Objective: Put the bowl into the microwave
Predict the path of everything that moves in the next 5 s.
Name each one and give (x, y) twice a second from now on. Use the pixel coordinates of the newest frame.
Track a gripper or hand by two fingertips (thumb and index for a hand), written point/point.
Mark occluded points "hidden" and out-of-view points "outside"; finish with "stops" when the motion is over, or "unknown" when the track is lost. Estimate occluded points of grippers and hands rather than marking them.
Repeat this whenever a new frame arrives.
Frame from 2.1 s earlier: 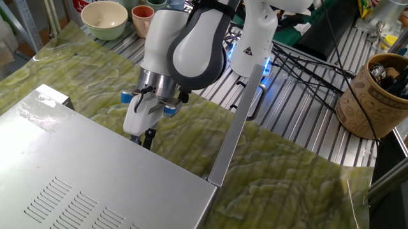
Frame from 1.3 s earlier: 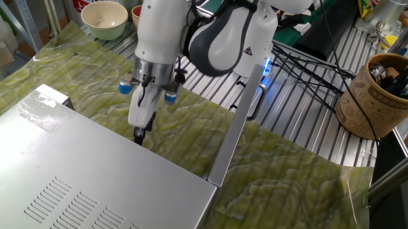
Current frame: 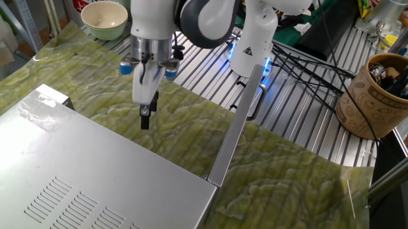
human hand: outside outside outside outside outside outside (317, 172)/(288, 161) (308, 180)/(283, 169) (312, 189)/(282, 184) outside outside
gripper: (152, 114)/(145, 129) (156, 104)/(155, 120) (161, 101)/(166, 117) (165, 99)/(178, 114) (168, 98)/(183, 112) (168, 98)/(183, 112) (168, 98)/(183, 112) (184, 103)/(184, 103) (178, 111)/(178, 111) (165, 127)/(165, 127) (153, 141)/(153, 141)

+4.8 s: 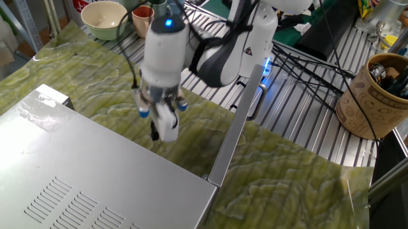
gripper: (156, 137)/(156, 137) (155, 143)/(155, 143) (157, 144)/(157, 144) (157, 144)/(157, 144) (160, 148)/(160, 148) (156, 150)/(156, 150) (151, 152)/(151, 152) (151, 153)/(151, 153) (149, 158)/(149, 158) (147, 160)/(147, 160) (143, 163)/(143, 163)

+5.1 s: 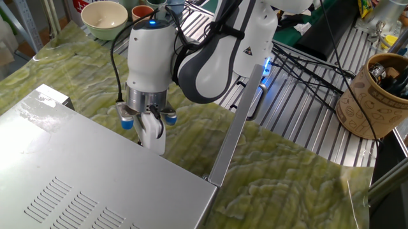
gripper: (143, 163)/(143, 163) (142, 165)/(142, 165) (141, 166)/(141, 166) (151, 157)/(151, 157) (158, 148)/(158, 148) (165, 133)/(165, 133) (166, 118)/(166, 118) (169, 116)/(169, 116) (170, 115)/(170, 115) (169, 115)/(169, 115) (165, 117)/(165, 117)

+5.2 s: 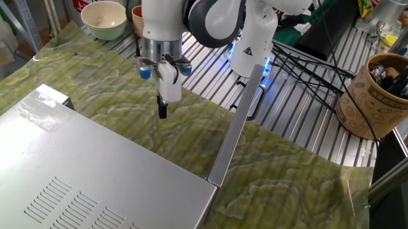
gripper: (163, 117)/(163, 117) (163, 118)/(163, 118) (160, 118)/(160, 118) (159, 118)/(159, 118) (152, 122)/(152, 122) (152, 123)/(152, 123) (151, 126)/(151, 126) (151, 130)/(151, 130) (152, 132)/(152, 132) (148, 141)/(148, 141) (148, 143)/(148, 143)

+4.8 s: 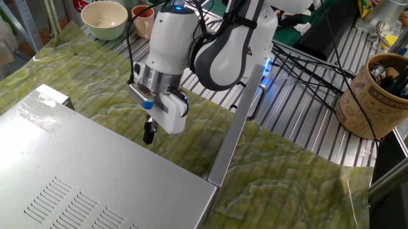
gripper: (148, 142)/(148, 142) (147, 145)/(147, 145) (147, 150)/(147, 150) (147, 154)/(147, 154) (143, 154)/(143, 154) (142, 154)/(142, 154) (138, 157)/(138, 157) (136, 160)/(136, 160) stops

